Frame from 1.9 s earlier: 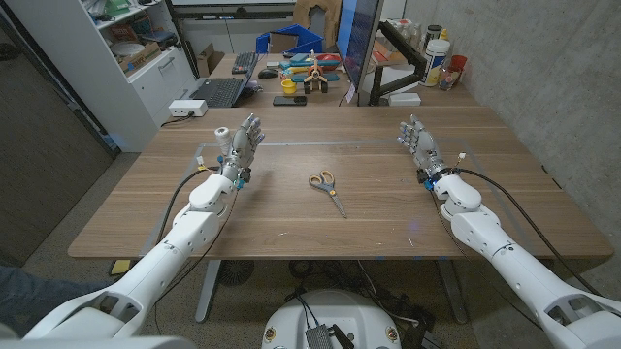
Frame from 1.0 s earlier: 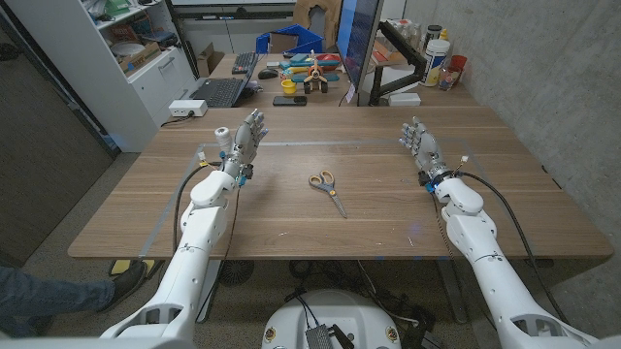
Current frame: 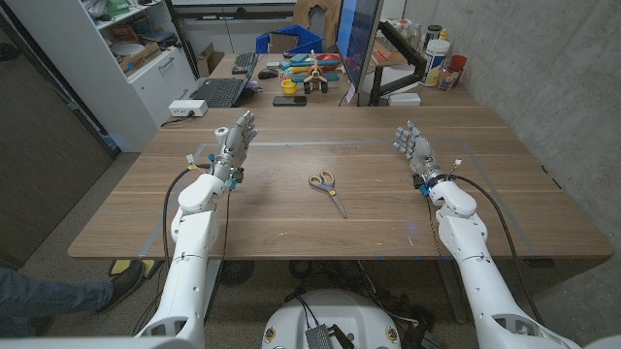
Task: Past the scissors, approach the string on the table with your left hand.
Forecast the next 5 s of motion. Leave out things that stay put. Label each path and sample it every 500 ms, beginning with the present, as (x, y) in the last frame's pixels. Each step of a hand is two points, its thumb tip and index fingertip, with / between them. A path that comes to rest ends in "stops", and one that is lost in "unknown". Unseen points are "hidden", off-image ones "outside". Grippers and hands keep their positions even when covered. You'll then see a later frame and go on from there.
left robot hand: (248, 111)/(253, 116) (245, 110)/(250, 116) (242, 110)/(245, 115) (237, 109)/(239, 114) (231, 108)/(233, 111) (225, 105)/(228, 107) (220, 102)/(222, 104) (216, 100)/(217, 101) (214, 99)/(212, 99) (212, 98)/(207, 98) (211, 98)/(203, 97)

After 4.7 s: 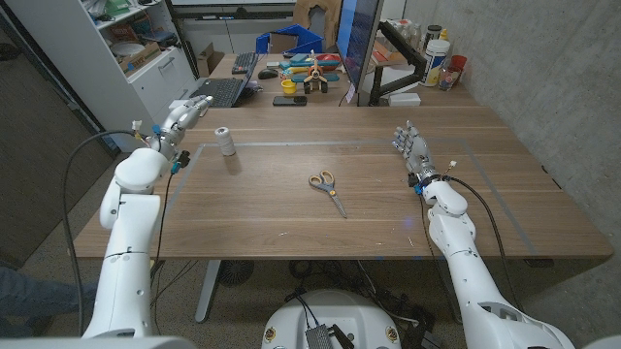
left robot hand: (212, 98)/(205, 97) (211, 99)/(202, 97) (210, 100)/(199, 98) (211, 102)/(200, 99) (213, 101)/(202, 99) (216, 102)/(204, 98) (218, 101)/(205, 97) (220, 101)/(206, 97) (221, 101)/(208, 96) stops

